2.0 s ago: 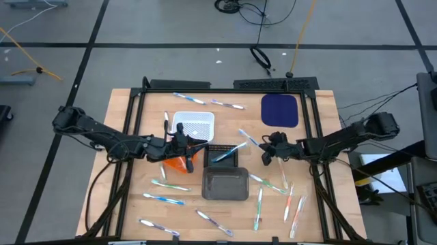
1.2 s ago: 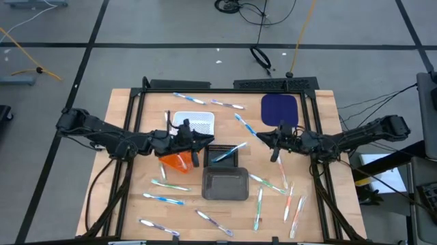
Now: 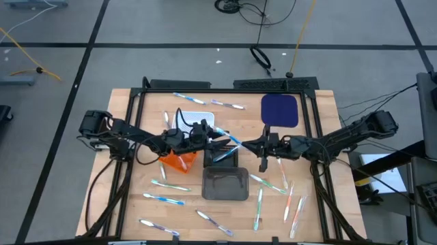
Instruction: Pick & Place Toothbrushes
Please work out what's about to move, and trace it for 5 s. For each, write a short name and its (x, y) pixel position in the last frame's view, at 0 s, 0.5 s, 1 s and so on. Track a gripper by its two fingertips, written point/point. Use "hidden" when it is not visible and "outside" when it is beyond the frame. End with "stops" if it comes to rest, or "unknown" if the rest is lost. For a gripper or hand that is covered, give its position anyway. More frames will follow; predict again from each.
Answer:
blue toothbrush: (230, 137) (228, 137) (227, 138) (225, 139) (221, 140) (218, 142) (218, 144) (218, 146) (220, 148) (221, 150) (224, 149)
robot's left gripper: (229, 132)/(231, 140) (229, 132)/(231, 139) (230, 137)/(230, 138) (230, 140)/(230, 140) (224, 141)/(224, 141) (219, 139)/(219, 139) (218, 140)/(218, 140) (222, 141)/(222, 141) (224, 144)/(224, 145) stops

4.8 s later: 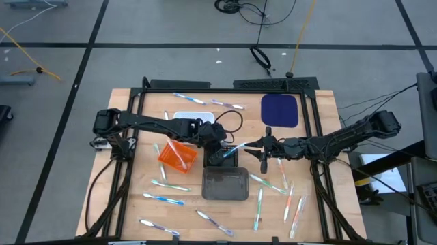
white basket: (193, 127) (193, 127) (192, 127) (192, 127) (195, 128) (200, 129) (202, 129) (203, 129) (203, 129) (205, 129) (209, 129)
robot's left gripper: (222, 145)/(222, 147) (223, 144)/(225, 150) (216, 133)/(220, 139) (210, 125)/(216, 129) (212, 130)/(218, 134) (219, 129)/(224, 133) (224, 128)/(229, 132) (223, 128)/(228, 133) (215, 125)/(220, 129) (219, 131)/(219, 131) (227, 130)/(227, 131)

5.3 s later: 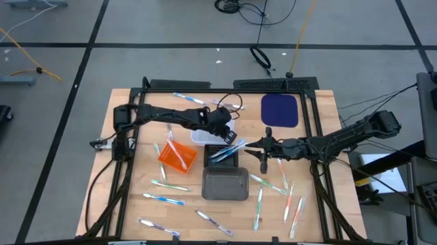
orange basket: (178, 157) (178, 157) (178, 157) (178, 157) (178, 157) (178, 157) (178, 157) (178, 157) (182, 154) (187, 151) (188, 151)
orange toothbrush: (177, 153) (177, 153) (177, 153) (177, 153) (177, 153) (177, 153) (177, 153) (178, 153) (184, 150) (191, 148) (191, 148)
robot's left gripper: (230, 132)/(230, 133) (235, 132)/(235, 133) (234, 132)/(235, 132) (207, 131)/(208, 131) (183, 146)/(183, 147) (173, 158)/(174, 158) (169, 155)/(170, 155) (166, 150)/(166, 150) (175, 141)/(175, 141) (191, 141)/(191, 142) (190, 140)/(191, 141)

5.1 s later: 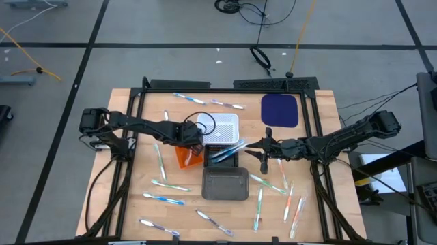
orange toothbrush: (282, 171) (282, 171) (282, 171) (282, 171) (282, 171) (282, 171) (282, 171) (282, 171) (282, 170) (281, 167) (272, 161)
robot's left gripper: (191, 140)/(191, 140) (197, 139)/(197, 139) (195, 142)/(195, 142) (196, 146)/(197, 146) (200, 147)/(200, 147) (203, 146)/(203, 147) (204, 146)/(204, 147) (205, 147)/(205, 147) (205, 147)/(205, 147) (210, 146)/(210, 146) (219, 142)/(219, 143)
robot's right gripper: (245, 150)/(246, 146) (245, 150)/(246, 146) (245, 150)/(246, 146) (257, 154)/(258, 151) (274, 163)/(275, 161) (282, 165)/(284, 162) (282, 167)/(284, 165) (282, 170)/(285, 166) (280, 169)/(283, 167) (278, 165)/(279, 165) (262, 156)/(262, 156)

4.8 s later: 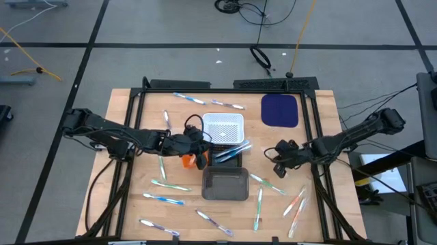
orange toothbrush: (280, 165) (259, 155) (249, 150) (247, 148) (248, 148) (248, 147) (247, 147) (239, 142) (223, 130) stops
robot's left gripper: (215, 144)/(215, 145) (225, 139)/(227, 143) (238, 140)/(239, 147) (242, 139)/(243, 146) (250, 139)/(252, 147) (250, 138)/(251, 143) (251, 141)/(251, 142) (243, 134)/(243, 134) (230, 114)/(230, 114) (227, 111)/(227, 111) (227, 115)/(227, 115)
robot's right gripper: (272, 160)/(272, 160) (254, 152)/(254, 152) (248, 150)/(248, 149) (247, 147)/(247, 147) (246, 148)/(246, 147) (246, 148)/(246, 147) (246, 148)/(246, 147) stops

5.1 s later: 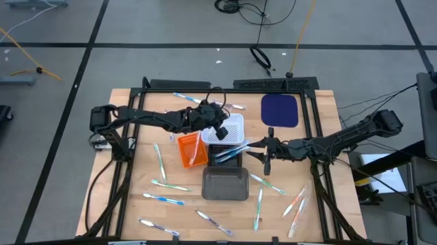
blue toothbrush: (190, 99) (190, 99) hidden hidden (190, 99) (191, 99) (192, 100) (190, 102) (186, 106) stops
robot's left gripper: (227, 115)/(227, 116) (225, 113)/(227, 117) (209, 96)/(212, 101) (199, 88)/(202, 92) (194, 89)/(197, 92) (194, 99)/(196, 102) (194, 103)/(195, 105) (189, 102)/(189, 102) (191, 98)/(191, 98) (188, 102)/(191, 107) (186, 100)/(189, 107)

